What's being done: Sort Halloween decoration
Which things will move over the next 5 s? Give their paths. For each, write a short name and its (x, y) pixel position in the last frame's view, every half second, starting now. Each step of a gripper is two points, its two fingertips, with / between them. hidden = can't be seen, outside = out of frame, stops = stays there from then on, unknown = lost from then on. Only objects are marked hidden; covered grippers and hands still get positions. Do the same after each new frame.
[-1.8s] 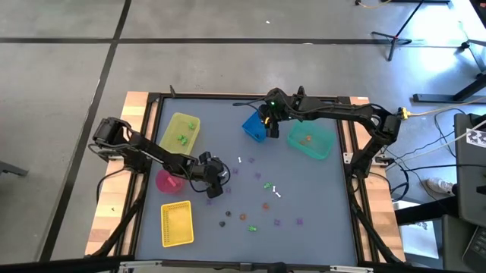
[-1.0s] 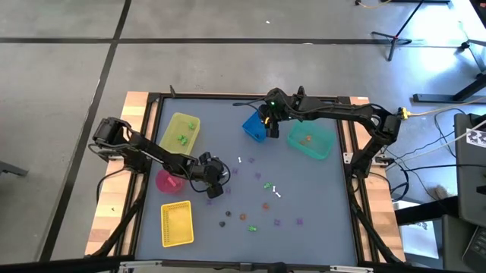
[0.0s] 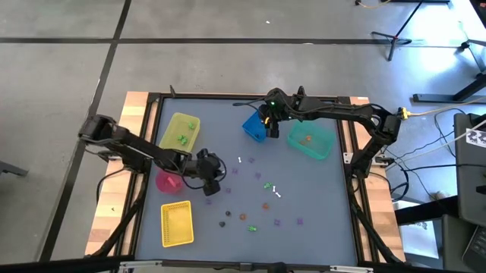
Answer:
robot's left gripper: (223, 173)/(223, 174) (197, 182)/(197, 182) (168, 179)/(169, 179) (168, 177)/(169, 180) (183, 179)/(184, 184) (217, 164)/(217, 171) (230, 175)/(230, 182) (230, 187)/(229, 194) stops

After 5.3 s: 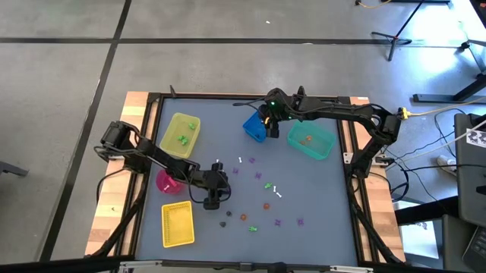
purple toy spider: (228, 190) (228, 190) hidden hidden hidden hidden hidden hidden hidden (176, 237) (176, 237)
robot's left gripper: (229, 189)/(229, 194) (230, 190)/(229, 193) (230, 192)/(230, 192) (230, 192)/(230, 192) (215, 200)/(215, 200) (176, 223)/(176, 223) (175, 219)/(175, 220) (174, 216)/(174, 221) stops
robot's right gripper: (261, 122)/(262, 112) (261, 122)/(262, 112) (261, 122)/(262, 112) (261, 122)/(262, 112) (261, 122)/(262, 112) (261, 122)/(262, 112) (261, 122)/(262, 112) (261, 123)/(262, 112) (260, 135)/(259, 124) (262, 161)/(259, 150) (269, 180)/(265, 169)

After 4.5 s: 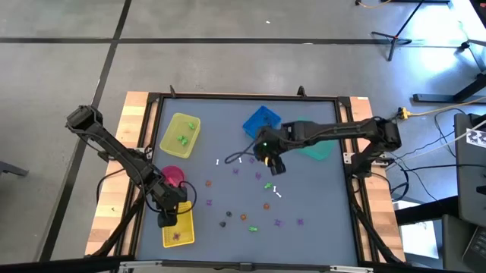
green toy skeleton hand: (267, 185) (267, 185) (267, 185) (267, 185) (267, 185) (267, 185) hidden hidden (222, 149) (211, 140) (193, 124)
robot's left gripper: (175, 216)/(175, 222) (177, 215)/(177, 220) (177, 215)/(177, 220) (178, 214)/(178, 219) (179, 213)/(179, 219) (179, 213)/(179, 219) (181, 214)/(181, 220) (189, 213)/(189, 219) (192, 209)/(193, 215) (194, 206)/(195, 212) (195, 205)/(195, 211)
robot's right gripper: (262, 161)/(259, 150) (269, 180)/(265, 169) (270, 188)/(266, 177) (269, 189)/(266, 179) (269, 188)/(266, 180) (269, 187)/(267, 182) (268, 188)/(267, 183) (263, 187)/(262, 184) (233, 168)/(232, 165) (214, 131)/(214, 129) (192, 125)/(193, 122)

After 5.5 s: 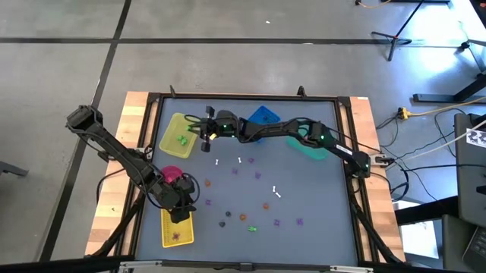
robot's left gripper: (195, 205)/(196, 210) (195, 205)/(196, 210) (200, 198)/(201, 204) (212, 183)/(214, 189) (217, 174)/(219, 180) stops
robot's right gripper: (188, 129)/(189, 126) (189, 131)/(190, 122) (198, 130)/(199, 121) (231, 131)/(230, 122) (260, 145)/(258, 136) (276, 158)/(277, 149) (262, 169)/(261, 161) (262, 192)/(258, 183) (268, 211)/(263, 203) stops

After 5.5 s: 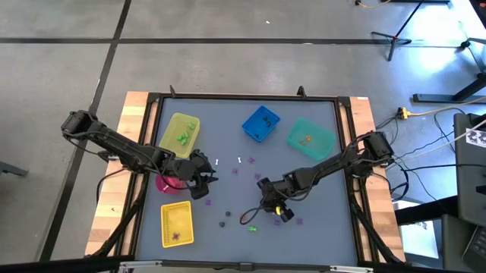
robot's left gripper: (217, 173)/(218, 179) (217, 173)/(218, 179) (217, 173)/(218, 179) (217, 173)/(218, 179) (217, 171)/(219, 177) (217, 171)/(219, 177) (217, 171)/(219, 177) (217, 171)/(219, 177) (225, 181)/(224, 188) (237, 200)/(235, 208) (236, 212)/(234, 219)
robot's right gripper: (266, 211)/(264, 207) (265, 211)/(263, 207) (273, 203)/(270, 199) (287, 182)/(285, 177) (305, 149)/(305, 144) (313, 139)/(313, 135) (313, 139)/(314, 134) (312, 141)/(314, 132) (309, 139)/(310, 130) stops

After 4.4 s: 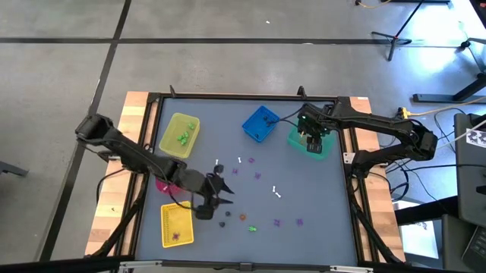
small black toy: (229, 214) (229, 214) (229, 214) (229, 214) (229, 214) (229, 213) (239, 199) (257, 165) (258, 125) stops
robot's left gripper: (235, 196)/(233, 203) (236, 212)/(234, 219) (234, 211)/(231, 218) (232, 211)/(229, 218) (231, 213)/(229, 219) (230, 214)/(229, 217) (237, 206)/(236, 209) (261, 159)/(262, 162) (257, 119)/(259, 121) (257, 123)/(258, 126) (256, 121)/(259, 127)

